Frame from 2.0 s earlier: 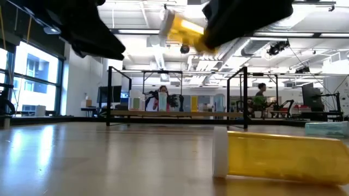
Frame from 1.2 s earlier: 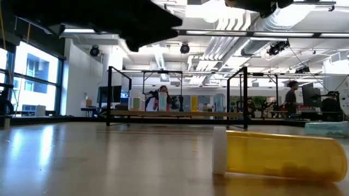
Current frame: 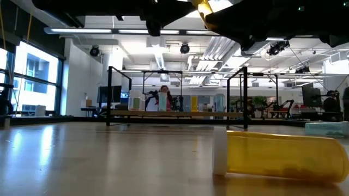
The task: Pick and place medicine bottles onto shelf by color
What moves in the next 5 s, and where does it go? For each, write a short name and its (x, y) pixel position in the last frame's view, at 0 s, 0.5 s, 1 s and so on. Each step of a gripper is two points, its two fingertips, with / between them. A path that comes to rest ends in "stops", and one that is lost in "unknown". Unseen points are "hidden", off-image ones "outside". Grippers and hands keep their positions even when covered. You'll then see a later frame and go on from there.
amber pill bottle with white cap: (206, 11) (203, 6) (199, 9) (198, 12) (194, 21) (188, 32) (183, 43) (183, 44) (184, 40) stops
robot's left gripper: (198, 5)/outside (198, 5)/outside outside outside (194, 13)/(196, 6) (187, 36)/(189, 31) (187, 38)/(188, 32) (187, 36)/(189, 30) (189, 30)/(190, 24) stops
robot's right gripper: (207, 19)/(207, 23) (202, 10)/(201, 15) (201, 14)/(200, 19) (200, 15)/(200, 22) (206, 16)/(206, 28) (214, 14)/(214, 26) (214, 19)/(209, 31) (190, 46)/(189, 54) (186, 40)/(186, 48) (186, 41)/(186, 46) (186, 42)/(186, 45)

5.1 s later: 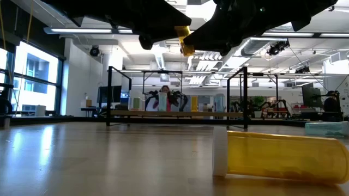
amber pill bottle with white cap: (185, 39) (188, 36) (200, 41) (215, 47) (211, 60) (202, 73) (191, 84) (184, 95) (186, 100) stops
robot's left gripper: (189, 32)/(191, 23) (187, 30)/(189, 18) (174, 24)/(174, 11) (171, 10)/outside (171, 11)/outside (169, 15)/outside (160, 11)/outside outside outside stops
robot's right gripper: (186, 42)/(186, 45) (187, 41)/(187, 44) (200, 26)/(200, 30) (212, 50)/(214, 53) (208, 63)/(211, 66) (191, 74)/(195, 76) (181, 85)/(186, 86) (179, 97)/(184, 97) (182, 104)/(187, 104) (183, 106)/(187, 106) (181, 107)/(190, 107)

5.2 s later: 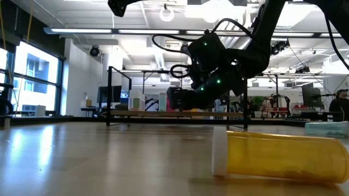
amber pill bottle with white cap: (187, 101) (187, 101) (187, 101) (187, 101) (187, 101) (187, 101) (187, 101) (187, 101) (187, 101) (179, 120) (177, 125)
robot's left gripper: outside outside outside (142, 16)/(136, 0) (139, 23)/(133, 8) stops
robot's right gripper: (180, 107)/(190, 107) (179, 97)/(189, 97) (175, 73)/(184, 74) (184, 48)/(189, 53) (185, 46)/(189, 51) (186, 71)/(187, 74) (183, 83)/(183, 84) (185, 90)/(186, 90) (184, 93)/(186, 94) (185, 94)/(187, 95) (191, 95)/(188, 95)

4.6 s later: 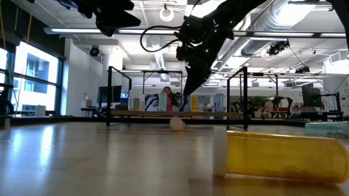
amber pill bottle with white cap: (178, 124) (177, 125) (177, 125) (177, 125) (178, 125) (180, 125) (182, 125) (182, 125) (182, 118) (184, 99) (195, 70)
robot's left gripper: (140, 22)/(133, 8) (140, 22)/(133, 8) (139, 23)/(133, 9) (139, 25)/(132, 11) (139, 25)/(132, 11) (138, 25)/(132, 11) (139, 25)/(132, 11) (139, 25)/(132, 11) (138, 25)/(132, 11) (137, 22)/(130, 8) (132, 13)/outside
robot's right gripper: (185, 94)/(187, 95) (190, 94)/(186, 94) (186, 110)/(176, 105) (182, 123)/(170, 116) (182, 131)/(171, 125) (187, 132)/(175, 125) (189, 131)/(176, 124) (186, 129)/(178, 125) (184, 129)/(178, 124) (180, 99)/(176, 96) (188, 62)/(187, 61)

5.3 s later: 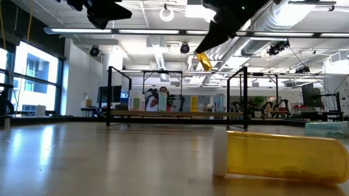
amber pill bottle with white cap: (203, 59) (200, 63) (193, 77) (190, 93) (194, 98) (196, 101) stops
robot's right gripper: (197, 52)/(197, 53) (194, 53)/(197, 55) (189, 68)/(194, 71) (185, 84)/(190, 86) (189, 91)/(194, 92) (190, 94)/(195, 96) (190, 95)/(195, 97) (190, 97)/(198, 99) (188, 91)/(197, 95) (188, 85)/(196, 89) (188, 57)/(197, 59)

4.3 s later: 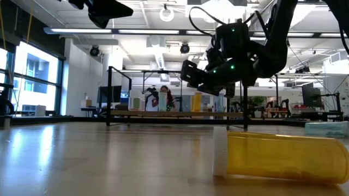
robot's right gripper: (188, 85)/(196, 89) (187, 71)/(195, 75) (196, 43)/(203, 45) (198, 38)/(202, 40) (202, 67)/(203, 68) (200, 98)/(199, 97) (198, 102)/(198, 102) (198, 104)/(198, 104) (196, 103)/(196, 103) (195, 101)/(195, 101) (197, 77)/(197, 77)

